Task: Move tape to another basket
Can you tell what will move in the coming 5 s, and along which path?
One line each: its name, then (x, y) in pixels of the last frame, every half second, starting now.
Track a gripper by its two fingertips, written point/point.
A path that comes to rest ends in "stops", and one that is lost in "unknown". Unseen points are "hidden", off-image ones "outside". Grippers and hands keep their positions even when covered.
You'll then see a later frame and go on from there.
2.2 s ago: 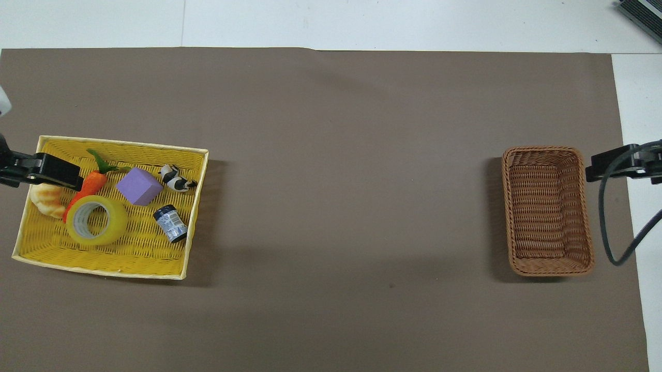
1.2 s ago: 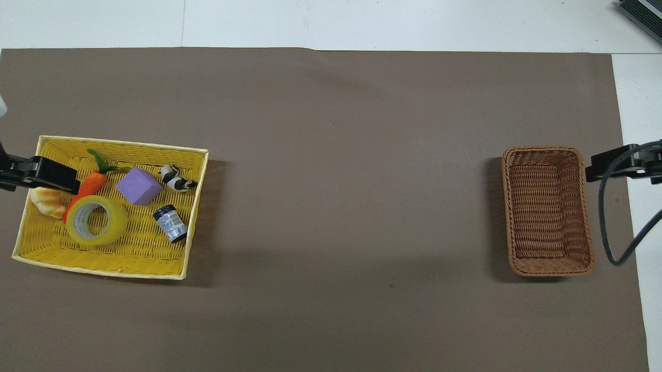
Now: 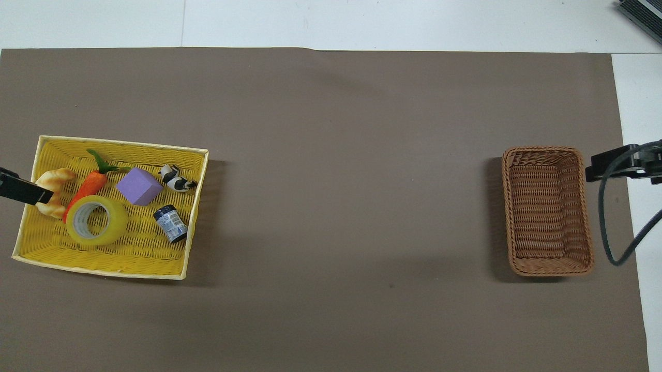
yellow tape roll: (96, 220) (96, 220) (96, 220) (96, 220) (94, 221) (84, 214) (96, 199) (171, 195) (259, 194) (323, 195) (354, 190)
robot's left gripper: (44, 195)/outside (47, 201)/(10, 180) (79, 212)/(49, 194) (90, 216)/(68, 201) (81, 213)/(74, 208) (66, 208)/(58, 204) (72, 194)/(63, 192) (155, 196)/(145, 196) (241, 194)/(232, 196) (313, 201)/(303, 203) (337, 193)/(327, 196)
robot's right gripper: (652, 177)/(591, 175) (652, 177)/(591, 175) (652, 177)/(591, 175) (652, 177)/(591, 175) (652, 177)/(591, 175) (652, 177)/(591, 175) (650, 176)/(590, 174) (581, 156)/(529, 157) (464, 153)/(421, 143) (396, 158)/(359, 143) (393, 173)/(356, 165)

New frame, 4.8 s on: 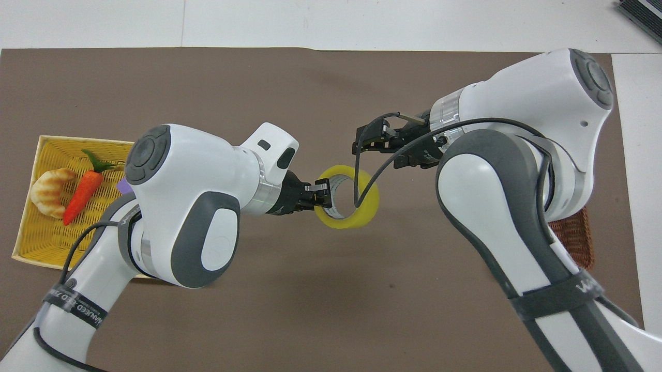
yellow tape roll: (346, 196) (362, 183) (367, 181) (366, 181) (379, 177) (453, 167) (525, 181) (546, 196) (544, 206) stops
robot's left gripper: (328, 201)/(317, 203) (344, 187)/(334, 191) (351, 182)/(338, 188) (358, 165)/(322, 185) (304, 138)/(273, 164) (205, 141)/(169, 162) (125, 156)/(76, 160) (91, 171)/(35, 166) stops
robot's right gripper: (394, 162)/(356, 149) (397, 179)/(359, 174) (391, 183)/(364, 179) (381, 184)/(371, 182) (387, 181)/(387, 181) (459, 170)/(459, 170) (541, 177)/(541, 177) (552, 198)/(552, 198) (547, 208)/(547, 208) (552, 210)/(539, 212) (573, 191)/(546, 195)

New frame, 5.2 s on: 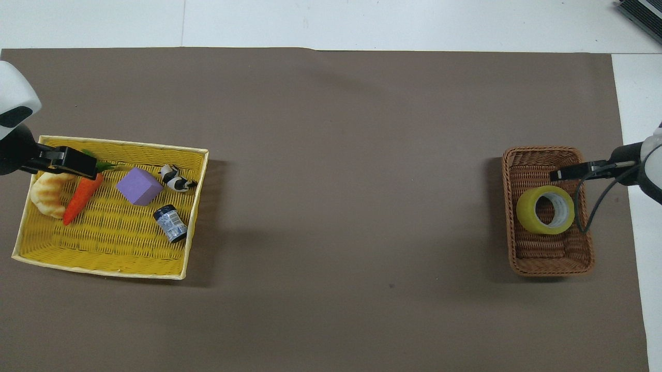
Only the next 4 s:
robot's right gripper: (581, 174)/(551, 176) (569, 154)/(529, 151) (538, 160)/(493, 152) (598, 168)/(543, 158) (636, 189)/(575, 177) (624, 211)/(564, 201) (637, 208)/(576, 199) (658, 206)/(593, 201) (658, 207)/(593, 202)

